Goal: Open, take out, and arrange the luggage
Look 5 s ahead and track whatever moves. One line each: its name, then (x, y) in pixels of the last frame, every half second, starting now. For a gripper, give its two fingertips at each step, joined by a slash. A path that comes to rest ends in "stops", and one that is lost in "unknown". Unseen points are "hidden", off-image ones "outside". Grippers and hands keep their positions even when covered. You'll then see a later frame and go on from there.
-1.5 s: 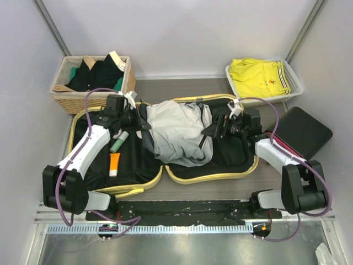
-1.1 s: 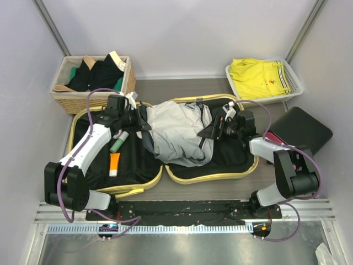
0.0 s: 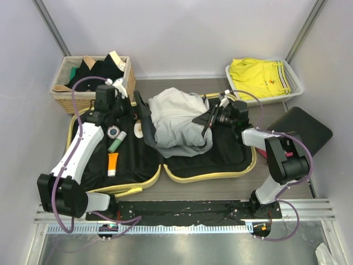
grey jacket: (176, 123) (206, 97) (225, 80) (239, 56) (263, 54) (263, 75) stops
robot's left gripper: (134, 115)/(150, 112) (122, 104)/(139, 100) (118, 105)/(136, 101) (118, 110)/(136, 106) stops
robot's right gripper: (194, 121)/(195, 121) (223, 93)/(224, 94) (240, 77)/(241, 78) (253, 55)/(254, 56) (274, 60)/(275, 61) (270, 82)/(271, 83) (276, 67)/(289, 78) (250, 71)/(261, 77) (245, 79)/(256, 85) (254, 78)/(262, 81) (242, 90)/(247, 92)

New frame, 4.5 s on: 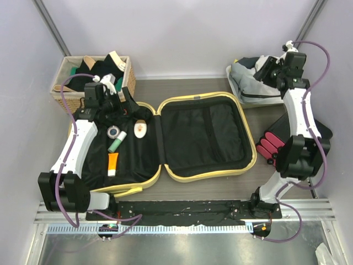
yellow suitcase with black lining: (162, 142) (162, 142) (162, 142) (162, 142) (161, 142) (148, 144) (141, 149) stops
white oval bottle with brown cap: (140, 129) (140, 129) (140, 129) (140, 129) hidden hidden hidden (127, 134) stops
orange tube with white cap: (113, 165) (113, 165) (113, 165) (113, 165) (112, 165) (101, 165) (96, 166) stops
green bottle with white cap: (117, 142) (117, 142) (117, 142) (117, 142) hidden hidden hidden hidden (103, 144) stops
robot's left gripper: (122, 110)/(138, 106) (121, 111)/(137, 106) (119, 111)/(136, 106) (141, 120)/(158, 120) (147, 137)/(164, 137) (140, 142)/(151, 140) (133, 146)/(144, 143) (118, 140)/(137, 136) (124, 118)/(143, 117) (124, 120)/(143, 121) (124, 121)/(143, 122)
robot's right gripper: (255, 77)/(262, 80) (243, 90)/(248, 92) (236, 89)/(245, 92) (236, 91)/(248, 94) (233, 117)/(244, 120) (220, 125)/(230, 126) (216, 135)/(226, 136) (214, 132)/(232, 135) (255, 120)/(276, 130) (272, 142)/(286, 151) (272, 150)/(284, 158)

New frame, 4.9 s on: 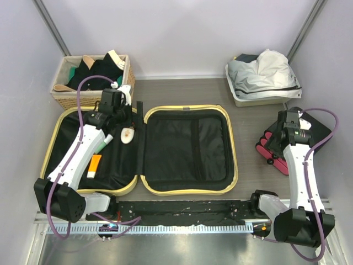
black organizer box with pink drawers: (295, 139) (295, 139) (293, 138) (287, 135) (271, 125) (264, 123) stops
pink drawer with black knob: (283, 149) (283, 149) (281, 147) (275, 143) (258, 134) (249, 132) (244, 134) (240, 136) stops
robot's left gripper: (124, 121)/(143, 122) (124, 122)/(143, 123) (124, 122)/(144, 123) (124, 121)/(144, 123) (125, 122)/(144, 123) (125, 122)/(144, 123) (125, 122)/(144, 123) (125, 121)/(145, 123) (125, 122)/(144, 123) (114, 123)/(133, 121) (118, 133)/(133, 131)
robot's right gripper: (271, 151)/(284, 159) (274, 146)/(284, 154) (277, 148)/(283, 153) (267, 142)/(273, 146) (250, 133)/(256, 137) (242, 134)/(248, 138) (235, 137)/(241, 141) (228, 141)/(234, 145) (222, 133)/(235, 142) (205, 124)/(219, 127) (203, 108)/(215, 108)

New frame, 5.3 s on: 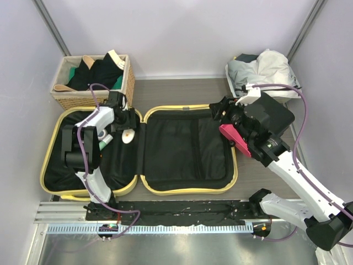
white oval bottle with brown cap: (128, 134) (127, 136) (128, 126) (158, 124) (171, 120) hidden hidden (237, 136) stops
robot's left gripper: (122, 132)/(135, 130) (125, 133)/(133, 132) (118, 123)/(129, 121) (157, 117)/(164, 112) (170, 114)/(175, 108) (149, 110)/(160, 99) (128, 102)/(144, 95) (116, 111)/(134, 105) (100, 136)/(117, 127) (92, 168)/(104, 151) (83, 166)/(98, 153)
robot's right gripper: (211, 104)/(223, 105) (213, 106)/(224, 107) (197, 108)/(206, 107) (166, 118)/(174, 114) (172, 119)/(176, 117) (193, 117)/(195, 117) (235, 125)/(238, 123) (240, 130)/(252, 124) (230, 116)/(248, 111) (224, 102)/(241, 98) (223, 103)/(240, 99)

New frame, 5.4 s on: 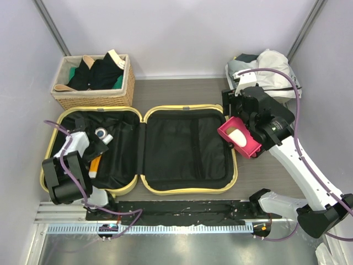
orange tube with white cap: (95, 166) (99, 161) (103, 157) (109, 149) (129, 141) (161, 104) (171, 101) (178, 102) (199, 107) (224, 113) hidden
robot's left gripper: (88, 168)/(103, 157) (97, 163)/(105, 156) (102, 158)/(107, 154) (106, 145)/(111, 141) (127, 137)/(131, 134) (162, 96)/(166, 95) (176, 98)/(178, 97) (180, 98)/(182, 97) (174, 100)/(183, 97) (141, 92)/(158, 89) (139, 94)/(156, 91)
robot's right gripper: (225, 102)/(243, 98) (225, 103)/(242, 99) (224, 102)/(242, 99) (220, 100)/(236, 97) (200, 101)/(213, 98) (180, 106)/(191, 101) (172, 110)/(183, 104) (173, 106)/(181, 103) (184, 108)/(185, 107) (233, 117)/(234, 117) (242, 126)/(244, 125)

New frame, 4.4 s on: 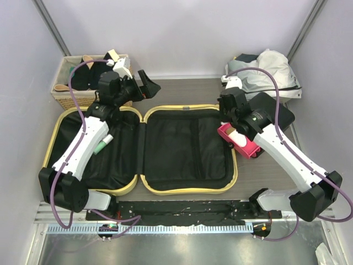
black organizer box with pink drawers: (262, 123) (262, 123) (262, 123) (263, 123) (263, 123) (263, 123) (266, 123) (269, 123) (273, 122) (276, 120) (277, 121)
pink drawer with black knob: (239, 137) (239, 137) (239, 137) (240, 137) (240, 137) (240, 137) (247, 134) (253, 132) (261, 132) (269, 132) (269, 132)
orange tube with white cap: (224, 113) hidden (243, 136) (250, 137) hidden hidden hidden hidden hidden hidden hidden
robot's right gripper: (222, 111)/(224, 111) (241, 124)/(243, 124) (242, 133)/(243, 132) (242, 134)/(254, 128) (205, 132)/(215, 127) (210, 142)/(219, 138) (228, 133)/(238, 131) (244, 128)/(254, 127) (251, 126)/(262, 126) (248, 133)/(259, 137) (258, 139)/(268, 146)

